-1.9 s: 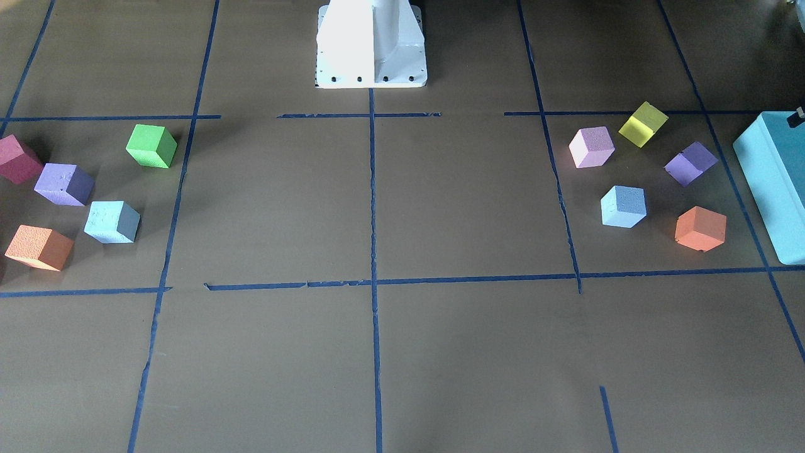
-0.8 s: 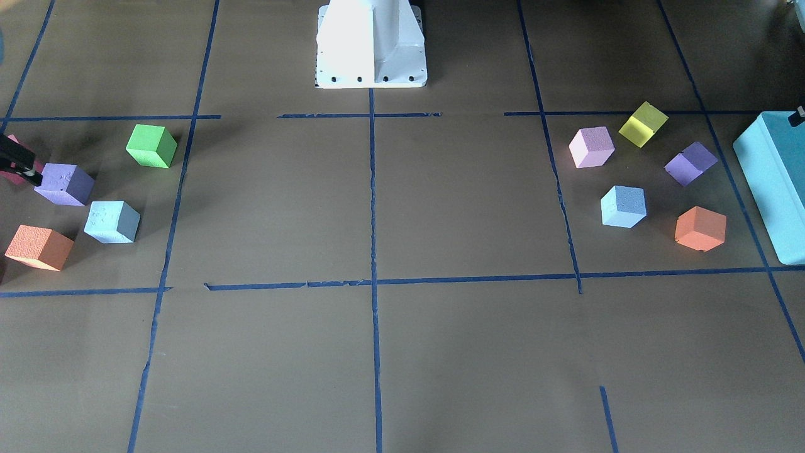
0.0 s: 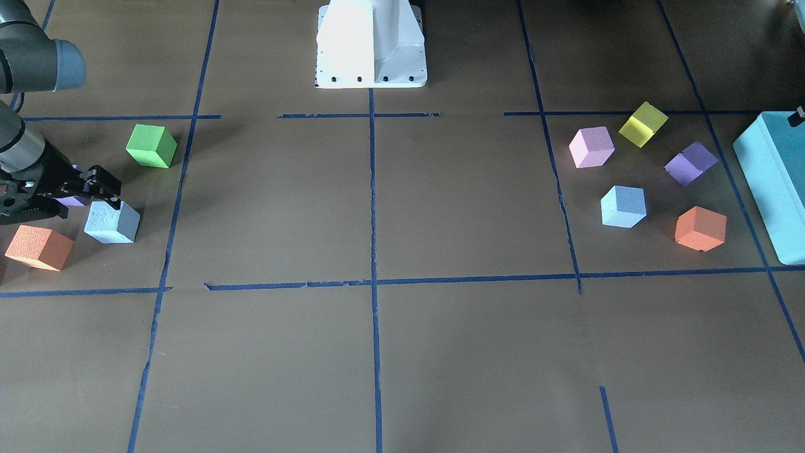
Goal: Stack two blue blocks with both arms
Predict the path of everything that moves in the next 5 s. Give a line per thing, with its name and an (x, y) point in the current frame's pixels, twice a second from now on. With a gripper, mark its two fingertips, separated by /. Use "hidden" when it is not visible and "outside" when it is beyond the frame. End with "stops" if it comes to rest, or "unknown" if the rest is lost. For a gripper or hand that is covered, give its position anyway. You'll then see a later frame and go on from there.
light blue block: (112, 221) (112, 221) (150, 225) (213, 230) (276, 235) (319, 234) (346, 227) (372, 219) (379, 218) stops
robot's left gripper: outside/(793, 125) outside/(793, 125) outside/(793, 126) outside/(793, 126) outside/(792, 125) outside/(792, 125) outside/(792, 125) outside/(792, 125) outside/(796, 133) outside/(803, 157) (787, 170)/(740, 160)
robot's right gripper: (118, 207)/(69, 215) (129, 213)/(81, 221) (137, 218)/(91, 224) (144, 224)/(115, 230) (252, 232)/(225, 239) (372, 227)/(345, 229) (390, 219)/(363, 220) (396, 224)/(352, 225) (315, 258)/(260, 264) (76, 221)/(11, 239) outside

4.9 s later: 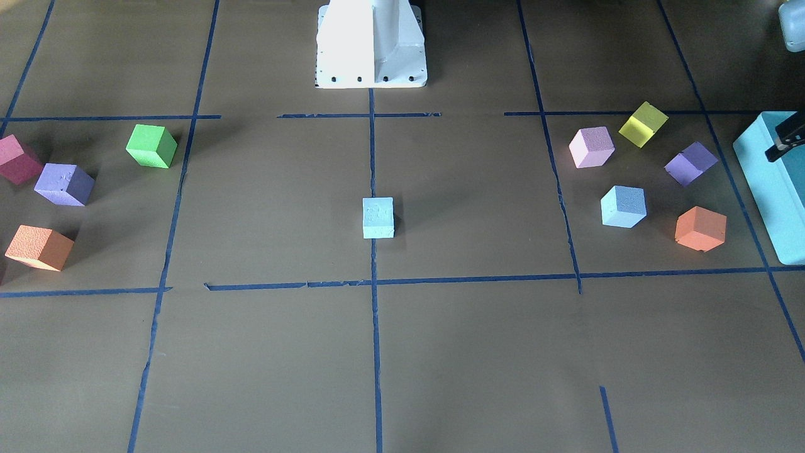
light blue block: (623, 206) (623, 206) (623, 206) (623, 206) (620, 207) (617, 207) (546, 201) (453, 195) (381, 193) (379, 196) (377, 200)
robot's left gripper: outside/(768, 160) (724, 185)/(677, 178) (670, 201)/(627, 194) (658, 203)/(616, 196) (646, 210)/(606, 204) (630, 214)/(605, 210) (573, 211)/(547, 208) (441, 189)/(413, 188) (393, 195)/(366, 195) (390, 202)/(364, 203) (390, 204)/(363, 204)

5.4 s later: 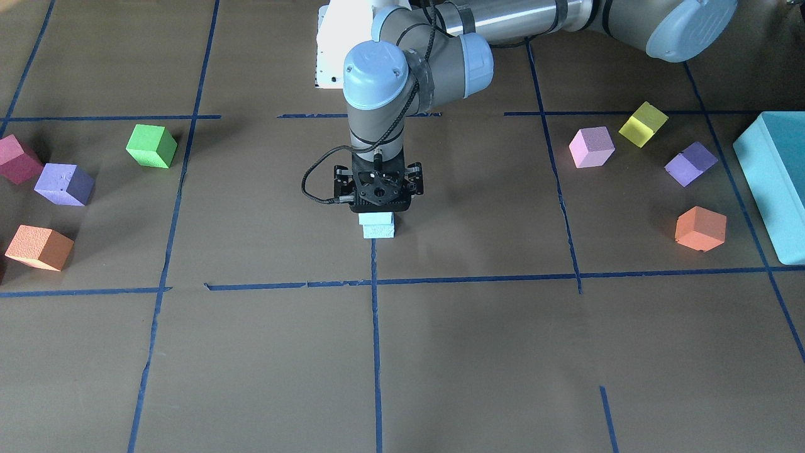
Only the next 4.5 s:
robot's left gripper: (402, 203)/(356, 204) (486, 202)/(435, 197) (689, 186)/(637, 174) outside outside outside stops

